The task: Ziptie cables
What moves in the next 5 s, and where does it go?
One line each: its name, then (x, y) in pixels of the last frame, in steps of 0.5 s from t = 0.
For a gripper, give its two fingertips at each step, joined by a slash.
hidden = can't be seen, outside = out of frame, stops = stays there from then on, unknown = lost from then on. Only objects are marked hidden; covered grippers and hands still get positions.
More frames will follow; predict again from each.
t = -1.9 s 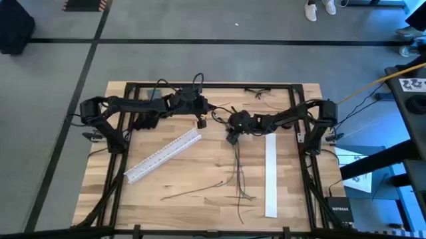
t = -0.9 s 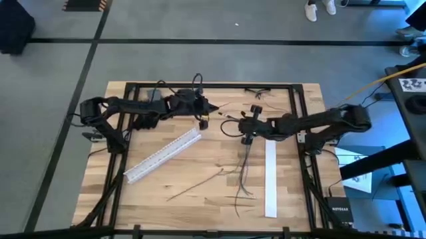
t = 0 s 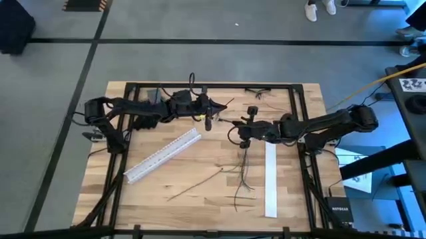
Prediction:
black zip tie: (223, 108) (236, 114) (236, 114) (235, 115) (235, 116) (234, 117) (233, 118) (232, 120) (230, 121) stops
left gripper: (227, 106)/(227, 108) (240, 112)/(240, 114) (240, 112)/(240, 113) (240, 114)/(240, 115) (240, 116)/(240, 118) (240, 116)/(240, 118) (240, 116)/(240, 119) (236, 116)/(235, 120) (228, 115)/(226, 119) (227, 120)/(225, 126) (228, 124)/(224, 129)
right gripper: (232, 121)/(232, 123) (230, 124)/(230, 126) (230, 131)/(230, 133) (239, 117)/(236, 127) (237, 114)/(235, 122) (233, 116)/(231, 122) (229, 120)/(228, 124) (227, 125)/(227, 127) stops

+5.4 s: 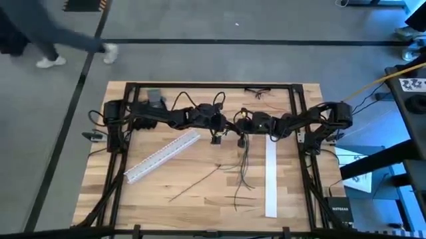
black zip tie: (226, 123) (227, 124) (226, 123) (221, 119) (218, 113) (217, 112) (218, 113) (219, 113) stops
left gripper: (228, 126)/(224, 131) (232, 120)/(230, 123) (232, 116)/(232, 118) (225, 114)/(224, 118) (215, 112)/(214, 119) (215, 113)/(213, 119) (217, 113)/(214, 118) (219, 114)/(216, 118) (222, 116)/(219, 119) stops

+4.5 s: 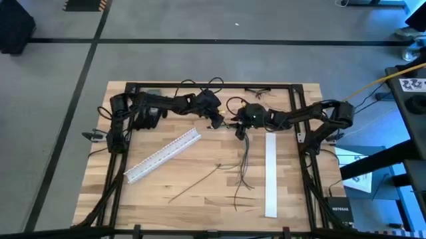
black zip tie: (218, 114) (220, 116) (221, 118) (224, 119) (229, 120) (236, 116) (235, 117) (234, 118) (234, 119) (228, 119) (225, 109)
left gripper: (222, 118)/(220, 119) (222, 117)/(220, 119) (222, 117)/(220, 119) (226, 118)/(224, 120) (228, 121)/(226, 123) (233, 118)/(232, 120) (233, 119)/(231, 121) (233, 119)/(231, 121) (232, 119)/(231, 121) (226, 115)/(221, 122) (220, 127)/(214, 136)
right gripper: (230, 124)/(230, 126) (228, 127)/(228, 130) (226, 130)/(226, 132) (226, 130)/(226, 132) (226, 130)/(226, 132) (233, 129)/(233, 131) (229, 129)/(229, 131) (226, 129)/(226, 131) (222, 130)/(222, 131) (223, 131)/(223, 133) (234, 126)/(233, 133)

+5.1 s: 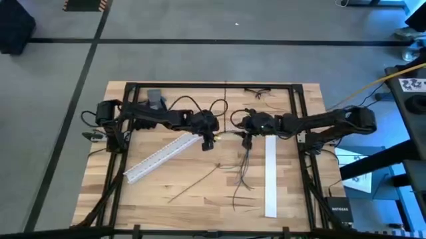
black zip tie: (195, 184) (195, 184) (195, 184) (197, 181) (199, 177) (208, 155) (217, 132) (221, 129) (221, 127) (221, 129) (224, 135)
left gripper: (218, 129)/(213, 138) (216, 143)/(209, 150) (214, 163)/(206, 171) (212, 168)/(207, 173) (210, 173)/(209, 174) (219, 150)/(218, 151) (228, 127)/(228, 128) (235, 124)/(235, 125) (237, 121)/(237, 123) (236, 121)/(235, 123) (232, 124)/(226, 131)
right gripper: (236, 125)/(234, 133) (229, 148)/(230, 157) (230, 146)/(229, 156) (230, 154)/(229, 163) (230, 161)/(230, 171) (233, 144)/(232, 153) (236, 127)/(234, 136) (234, 120)/(234, 129) (235, 119)/(235, 124) (236, 118)/(236, 119) (235, 115)/(235, 116)

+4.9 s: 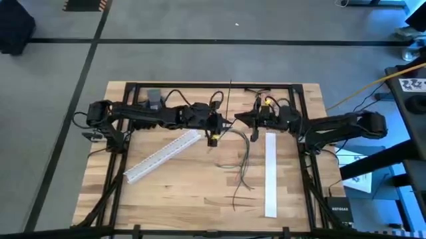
black zip tie: (222, 135) (229, 134) (234, 133) (234, 138) (234, 139) (234, 134) (234, 130) (230, 123) (227, 118) stops
left gripper: (232, 123)/(226, 130) (232, 128)/(225, 135) (233, 133)/(225, 140) (236, 139)/(228, 142) (238, 140)/(232, 143) (239, 141)/(236, 144) (240, 137)/(239, 139) (235, 130)/(235, 131) (230, 124)/(230, 125) stops
right gripper: (234, 115)/(234, 116) (236, 115)/(237, 116) (237, 116)/(238, 117) (234, 118)/(234, 120) (234, 119)/(235, 120) (232, 114)/(232, 115) (231, 108)/(232, 110) (231, 104)/(231, 105) (230, 99)/(230, 100) (228, 96)/(228, 98) (226, 96)/(226, 98)

